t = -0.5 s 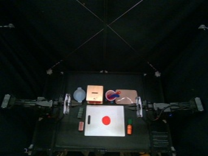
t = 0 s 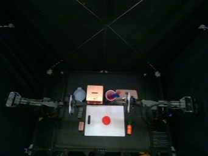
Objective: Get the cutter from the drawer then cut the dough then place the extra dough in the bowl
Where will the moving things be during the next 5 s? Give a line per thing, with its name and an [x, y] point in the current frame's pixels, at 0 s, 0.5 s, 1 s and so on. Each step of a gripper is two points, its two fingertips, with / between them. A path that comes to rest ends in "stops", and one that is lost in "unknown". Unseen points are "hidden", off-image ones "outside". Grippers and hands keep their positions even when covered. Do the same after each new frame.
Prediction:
robot's left gripper: [83, 104]/[83, 105] [88, 107]/[88, 107] [92, 109]/[92, 109] [92, 105]/[93, 109] [92, 106]/[95, 107] [94, 105]/[97, 105] [94, 104]/[97, 103] [94, 104]/[96, 103] stops
robot's right gripper: [116, 104]/[116, 104] [99, 96]/[99, 96] [93, 94]/[93, 94] [93, 94]/[93, 94] stops

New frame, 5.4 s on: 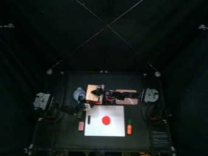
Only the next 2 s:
wooden drawer with red front: [94, 98] [94, 100] [94, 102] [94, 104] [94, 106]
robot's left gripper: [93, 104]/[95, 104] [93, 107]/[96, 107] [93, 111]/[95, 112] [93, 114]/[96, 114] [93, 114]/[95, 114]

